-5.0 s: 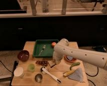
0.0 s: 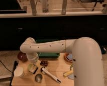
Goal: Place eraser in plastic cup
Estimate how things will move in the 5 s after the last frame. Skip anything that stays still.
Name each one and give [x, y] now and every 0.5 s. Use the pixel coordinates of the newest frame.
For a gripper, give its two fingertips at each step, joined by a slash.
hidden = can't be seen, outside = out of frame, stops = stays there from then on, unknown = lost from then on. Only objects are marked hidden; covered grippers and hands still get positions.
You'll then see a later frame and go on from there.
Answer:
whiteboard eraser with black felt: [33, 69] [33, 70] [33, 70] [33, 71] [33, 71] [32, 71] [31, 70] [30, 69] [30, 68] [29, 67] [28, 67]
robot's right gripper: [34, 67]/[34, 67] [34, 68]/[33, 68] [33, 69]/[32, 69] [33, 69]/[32, 69] [33, 69]/[32, 69] [33, 69]/[32, 69] [32, 69]/[31, 69] [30, 68]/[30, 68] [29, 66]/[29, 66] [28, 66]/[28, 66] [28, 66]/[27, 65]

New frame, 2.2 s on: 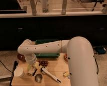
whiteboard eraser with black felt: [32, 71] [32, 71] [31, 70] [30, 69] [29, 68] [28, 67] [28, 67] [29, 68] [28, 68] [29, 68] [29, 68]
robot's right gripper: [33, 69]/[32, 69] [33, 69]/[32, 69] [31, 69]/[30, 69] [30, 67]/[29, 67] [29, 66]/[28, 66] [28, 66]/[27, 65] [28, 66]/[27, 65] [29, 66]/[27, 66] [32, 67]/[24, 66] [34, 68]/[22, 65] [34, 68]/[22, 66]

